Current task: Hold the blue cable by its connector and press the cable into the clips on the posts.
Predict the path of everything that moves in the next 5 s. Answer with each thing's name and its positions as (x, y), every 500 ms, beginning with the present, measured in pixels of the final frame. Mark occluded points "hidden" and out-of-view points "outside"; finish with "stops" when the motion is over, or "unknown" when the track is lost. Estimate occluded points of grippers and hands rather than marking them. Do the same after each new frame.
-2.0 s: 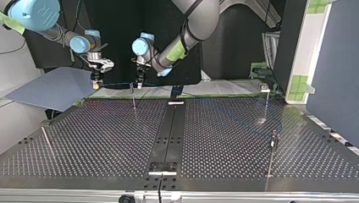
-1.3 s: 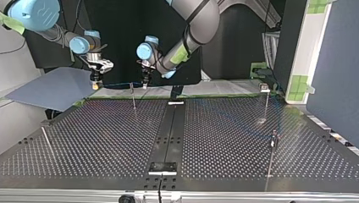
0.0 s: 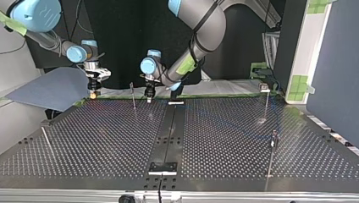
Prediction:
blue cable: (209, 115) (209, 114) (209, 114) (210, 108) (210, 104) stops
robot's left gripper: (150, 102) (150, 101) (150, 101) (147, 103) (151, 95) (142, 86) (136, 81) (136, 81) (136, 81) (134, 84) (138, 93)
robot's right gripper: (96, 95) (100, 94) (100, 97) (102, 98) (103, 98) stops

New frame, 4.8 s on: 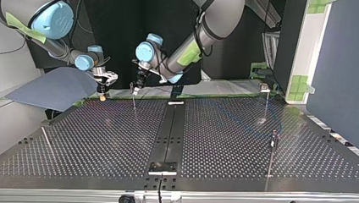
robot's left gripper: (137, 91) (138, 90) (138, 86) (140, 87) (142, 86) (148, 81) (155, 74) (170, 62) (178, 54) stops
robot's right gripper: (106, 97) (106, 97) (107, 97) (107, 96) (107, 97) (101, 97) (95, 102) (89, 110) (94, 103) stops

